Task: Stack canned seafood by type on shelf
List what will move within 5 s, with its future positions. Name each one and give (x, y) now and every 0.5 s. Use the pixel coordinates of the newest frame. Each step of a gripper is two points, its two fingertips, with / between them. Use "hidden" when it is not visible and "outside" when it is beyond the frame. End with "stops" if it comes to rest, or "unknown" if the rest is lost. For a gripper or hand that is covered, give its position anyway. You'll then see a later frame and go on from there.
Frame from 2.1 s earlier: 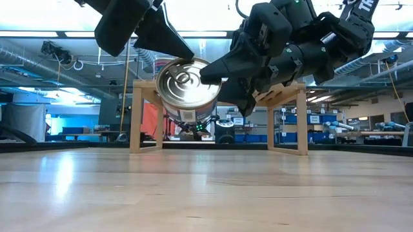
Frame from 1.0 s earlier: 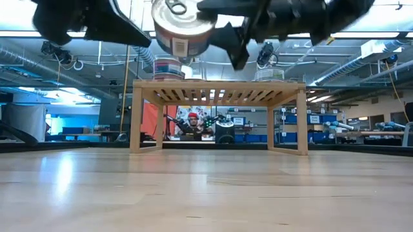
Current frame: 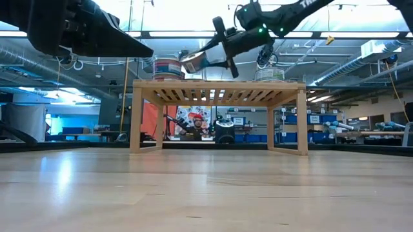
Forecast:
red and teal seafood can: (194, 62) (194, 67) (194, 71) (195, 72) stops
robot's right gripper: (197, 50)/(202, 62) (196, 59)/(201, 70) (195, 57)/(202, 73) (195, 56)/(202, 72) (198, 57)/(209, 69) (199, 61)/(208, 69) (208, 68)/(208, 68) (216, 29)/(216, 30) (208, 66)/(208, 66) (207, 53)/(207, 53) (281, 62)/(280, 63)

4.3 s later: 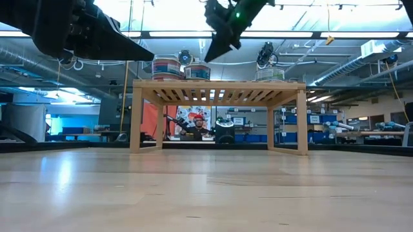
green tuna can: hidden hidden hidden hidden hidden hidden hidden (401, 155) (348, 154) (302, 154) (261, 153)
robot's left gripper: (152, 57)/(152, 57) (151, 60)/(151, 60) (152, 55)/(152, 55) (168, 64)/(168, 64) (169, 65)/(169, 64) (170, 66)/(170, 66) (173, 69)/(173, 69) stops
robot's right gripper: (205, 59)/(205, 59) (240, 55)/(240, 55) (387, 95)/(385, 95) outside outside outside outside outside (367, 143)/(367, 143) (325, 152)/(324, 152) (278, 147)/(278, 147)

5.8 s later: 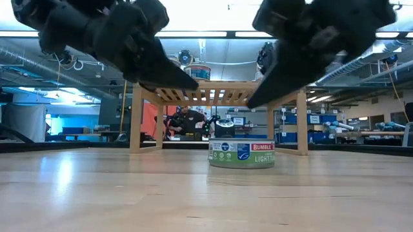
robot's left gripper: (196, 86)/(196, 86) (210, 110)/(210, 110) (223, 135)/(223, 135) (229, 140)/(229, 140) (222, 139)/(222, 140) (247, 115)/(248, 114) (254, 135)/(254, 134) (254, 142)/(253, 142) (260, 134)/(259, 133) (252, 141)/(251, 140) (240, 146)/(240, 146)
robot's right gripper: (248, 106)/(248, 107) (276, 131)/(275, 131) (257, 160)/(257, 159) (247, 155)/(247, 155) (252, 155)/(251, 155) (304, 158)/(303, 158) (309, 139)/(309, 139) stops

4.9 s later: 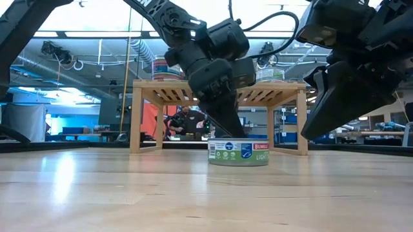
robot's left gripper: (241, 147)/(240, 146) (238, 135)/(238, 135) (239, 127)/(239, 127) (238, 126)/(238, 126) (253, 123)/(251, 123) (251, 128)/(250, 127) (251, 135)/(249, 134) (249, 143)/(247, 142) (247, 145)/(247, 145) (250, 130)/(250, 130) (238, 137)/(236, 138)
robot's right gripper: (308, 137)/(307, 137) (309, 138)/(308, 138) (315, 143)/(314, 142) stops

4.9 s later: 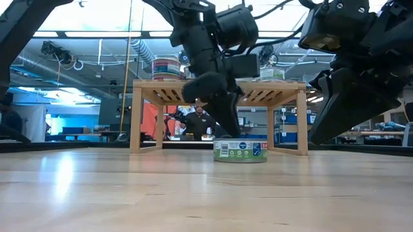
green tuna can: (240, 151) (241, 151) (242, 152) (233, 154) (230, 154) (231, 154) (231, 153) (228, 148) (225, 143) (221, 139) (218, 136)
robot's left gripper: (237, 137)/(236, 138) (233, 141)/(232, 141) (225, 144)/(225, 144) (224, 109)/(224, 109) (223, 139)/(223, 139) (233, 144)/(233, 144) (218, 144)/(218, 143) (225, 146)/(225, 146) (223, 151)/(223, 151) (220, 155)/(220, 155) (214, 160)/(214, 160)
robot's right gripper: (314, 142)/(314, 142) (288, 141)/(288, 141) (280, 147)/(280, 147) (282, 144)/(282, 144) (262, 115)/(262, 116) (260, 101)/(259, 101) (246, 118)/(246, 119) (263, 178)/(262, 177) (242, 160)/(242, 159) (233, 126)/(233, 126) (231, 118)/(231, 118)

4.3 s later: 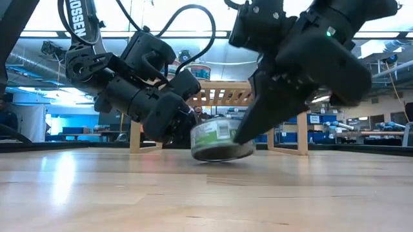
green tuna can: (223, 140) (219, 137) (215, 134) (212, 131) (210, 132) (208, 132) (205, 133) (203, 133) (201, 132) (199, 132) (206, 132)
robot's left gripper: (222, 153)/(222, 153) (219, 157)/(219, 157) (212, 163)/(212, 163) (209, 166)/(209, 166) (208, 166)/(208, 166) (191, 151)/(191, 151) (201, 140)/(201, 141) (206, 134)/(206, 135) (219, 131)/(219, 132) (217, 129)/(217, 129) (186, 110)/(186, 110)
robot's right gripper: (236, 142)/(236, 141) (231, 119)/(231, 118) (228, 116)/(228, 116) (223, 102)/(223, 102) (215, 101)/(215, 101) (214, 102)/(214, 102) (205, 96)/(205, 96) (198, 89)/(199, 90) (213, 63)/(213, 63) (225, 68)/(225, 70) (228, 72)/(228, 75)

